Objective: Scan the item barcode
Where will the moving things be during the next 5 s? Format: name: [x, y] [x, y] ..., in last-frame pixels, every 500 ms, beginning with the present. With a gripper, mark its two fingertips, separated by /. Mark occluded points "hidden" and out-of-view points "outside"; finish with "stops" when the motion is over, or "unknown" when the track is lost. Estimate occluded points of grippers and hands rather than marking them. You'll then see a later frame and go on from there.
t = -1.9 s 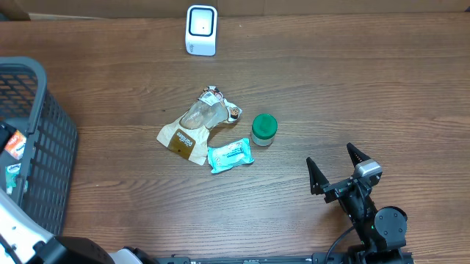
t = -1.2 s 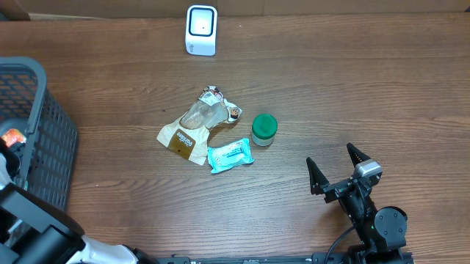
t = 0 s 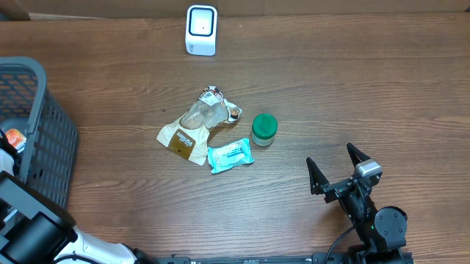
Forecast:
small teal tissue pack: hidden hidden hidden [27, 92] hidden hidden hidden [224, 136] stops
robot's left gripper: [16, 187]/[32, 177] [22, 185]/[23, 185] [1, 169]/[1, 169] [11, 116]/[11, 116] [132, 112]/[132, 112] [185, 153]/[185, 153] [220, 142]/[224, 144] [207, 123]/[239, 140] [90, 66]/[138, 60] outside outside/[21, 125]

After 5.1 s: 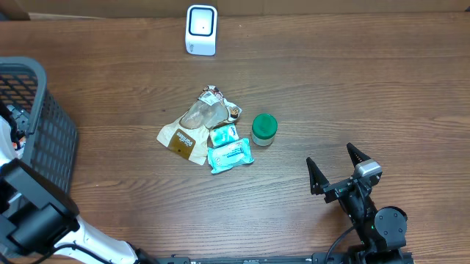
small orange packet: [14, 144] hidden hidden hidden hidden [200, 94] hidden [227, 147] stops
robot's left gripper: outside/[23, 126] [16, 156]/[36, 142] [25, 154]/[26, 154] [2, 139]/[3, 139] [29, 85]/[30, 84] [187, 110]/[187, 110] [222, 143]/[224, 144] [210, 141]/[236, 153] [168, 103]/[208, 107] [91, 116]/[131, 103] [87, 114]/[127, 101]

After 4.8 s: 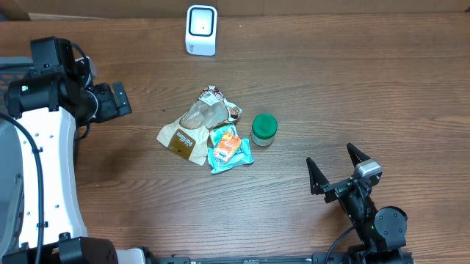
robot's right gripper: [311, 159]/[346, 145] [311, 159]/[346, 145] [312, 157]/[348, 144] [306, 164]/[339, 146] [304, 128]/[339, 117] [267, 114]/[299, 108] [250, 117]/[281, 108] [258, 124]/[290, 116] [251, 124]/[281, 126] [253, 120]/[276, 125] [255, 123]/[275, 124]

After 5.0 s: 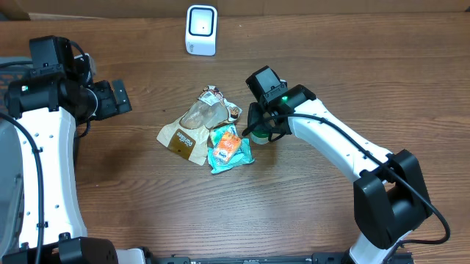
white jar with green lid: [261, 128] [267, 128] hidden [271, 127] [271, 127] [271, 127] [272, 128] [272, 130] [275, 137] stops
robot's right gripper: [255, 123]/[275, 124] [257, 130]/[274, 121] [261, 137]/[283, 114] [258, 112]/[290, 105] [262, 114]/[292, 120] [263, 114]/[291, 123] [265, 115]/[290, 124] [268, 119]/[285, 122] [268, 124]/[283, 117] [257, 131]/[291, 126] [265, 134]/[298, 142]

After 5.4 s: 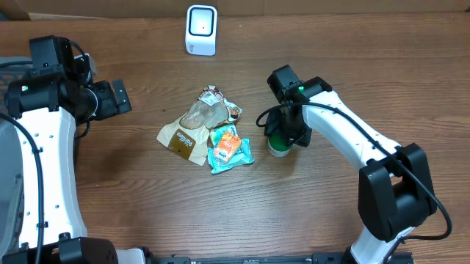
white jar with green lid: [280, 141] [278, 125] [278, 129] stops
robot's right gripper: [272, 135]/[294, 141] [267, 127]/[285, 117] [276, 142]/[282, 117] [266, 137]/[278, 107] [258, 125]/[291, 117] [266, 130]/[295, 131] [270, 133]/[290, 123] [266, 135]/[285, 116] [265, 131]/[293, 129] [273, 131]/[290, 130] [270, 129]/[286, 121]

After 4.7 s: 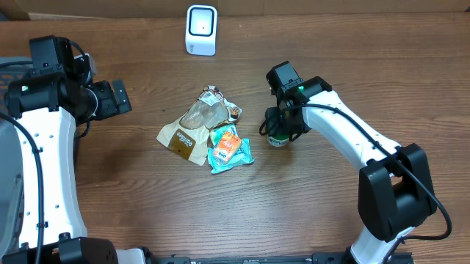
white jar with green lid: [278, 131] [275, 131] [271, 132] [258, 117] [240, 91] [222, 65] [211, 16] [214, 2] [212, 7] [212, 9] [207, 16]
robot's right gripper: [273, 131]/[290, 128] [269, 134]/[282, 123] [266, 137]/[281, 125] [252, 133]/[267, 126] [253, 89]/[257, 83] [237, 79]/[246, 74] [209, 21]/[230, 8] [206, 9]/outside [210, 25]/[218, 9] [212, 28]/[218, 12] [209, 33]/[210, 16]

